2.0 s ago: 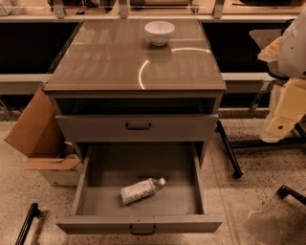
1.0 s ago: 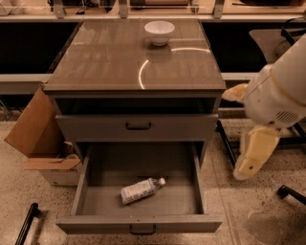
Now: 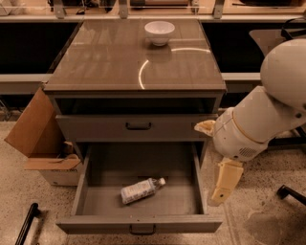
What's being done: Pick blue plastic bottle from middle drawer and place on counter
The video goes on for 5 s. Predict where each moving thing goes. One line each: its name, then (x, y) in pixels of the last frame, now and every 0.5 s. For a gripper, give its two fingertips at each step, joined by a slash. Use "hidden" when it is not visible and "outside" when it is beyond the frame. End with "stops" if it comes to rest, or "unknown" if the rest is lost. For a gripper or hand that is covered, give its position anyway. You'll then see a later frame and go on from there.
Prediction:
robot gripper: (195, 128)/(213, 204) (172, 140)/(186, 207) (152, 151)/(161, 210) (144, 156)/(152, 211) (139, 159)/(149, 211) (137, 163)/(149, 211) (135, 167)/(150, 211) (135, 169)/(149, 211) (133, 174)/(146, 211) (132, 181)/(141, 207) (134, 184)/(140, 204)

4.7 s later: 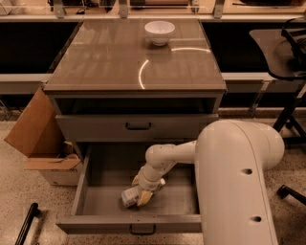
plastic bottle with white label: (142, 193) (145, 192) (150, 187) (157, 180) (164, 173) (174, 163) (184, 148) (189, 134) (190, 117) (194, 90) (190, 73)
robot gripper: (132, 184)/(139, 205) (135, 184)/(140, 203) (140, 179)/(146, 198) (147, 171)/(153, 191) (153, 164)/(160, 184) (162, 154)/(170, 175) (171, 139)/(180, 161) (176, 124)/(184, 147) (176, 106)/(185, 129) (181, 78)/(187, 102) (178, 61)/(182, 85)

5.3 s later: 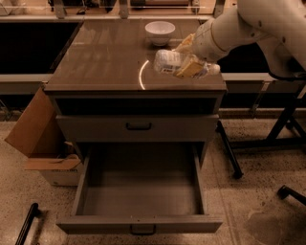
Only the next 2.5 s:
plastic bottle with white label: (185, 65) (178, 61) (172, 58) (168, 59) (163, 61) (158, 62)
robot gripper: (173, 52)/(177, 76) (168, 49)/(170, 72) (163, 46)/(164, 67) (159, 47)/(160, 68) (159, 43)/(159, 75) (159, 39)/(158, 83)

